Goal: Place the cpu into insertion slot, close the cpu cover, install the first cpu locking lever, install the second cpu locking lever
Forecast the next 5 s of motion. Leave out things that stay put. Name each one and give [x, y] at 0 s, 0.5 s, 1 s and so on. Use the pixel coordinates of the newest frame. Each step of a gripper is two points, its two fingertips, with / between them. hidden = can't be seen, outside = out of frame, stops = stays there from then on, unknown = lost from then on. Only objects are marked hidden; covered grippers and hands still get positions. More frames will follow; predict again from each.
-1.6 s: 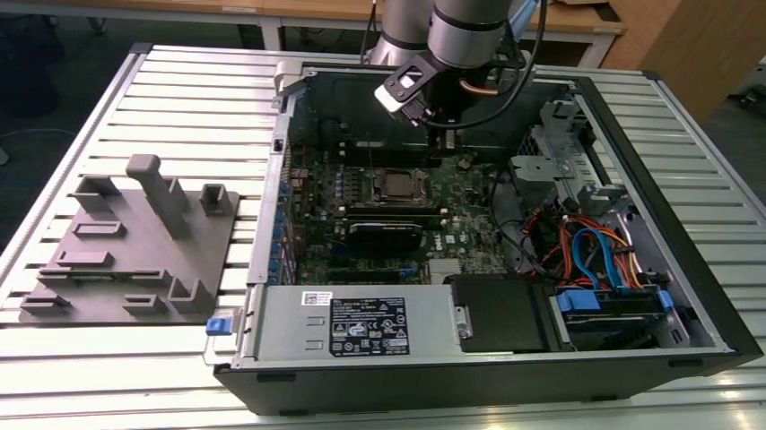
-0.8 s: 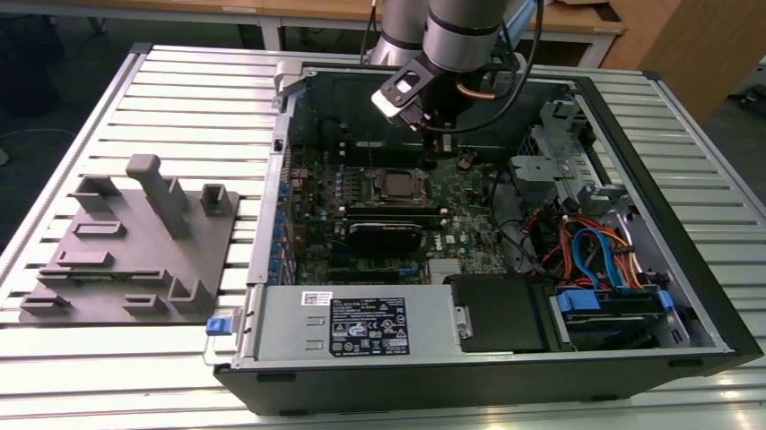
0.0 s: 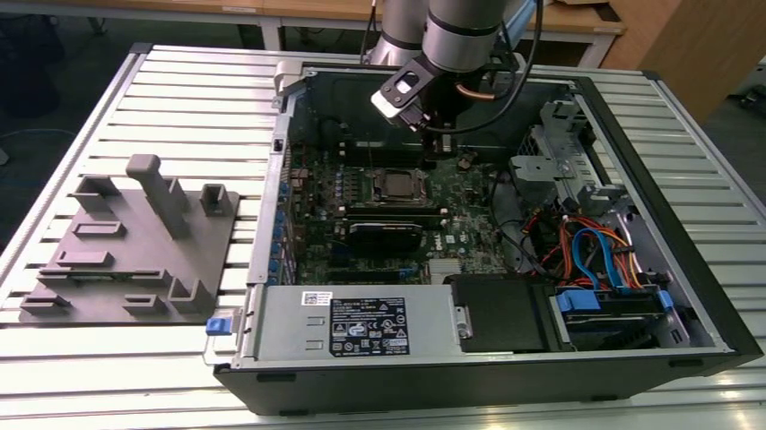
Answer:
gripper: [426, 175]/[426, 175] [426, 175]/[426, 175] [422, 175]/[422, 175] [416, 176]/[416, 175] [409, 176]/[409, 176] [404, 177]/[404, 177] [397, 179]/[397, 179] [392, 181]/[391, 181] [387, 184]/[387, 184] stops

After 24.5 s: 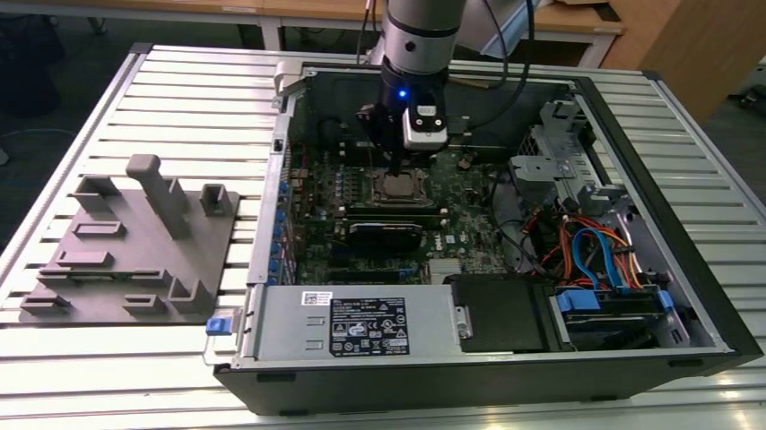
gripper: [395, 180]/[395, 180] [395, 179]/[394, 179] [396, 177]/[395, 177] [396, 175]/[396, 175] [396, 175]/[396, 175] [396, 175]/[396, 175] [396, 176]/[396, 176] [395, 176]/[395, 176] [387, 176]/[387, 176] [377, 176]/[376, 176] [372, 173]/[372, 173]

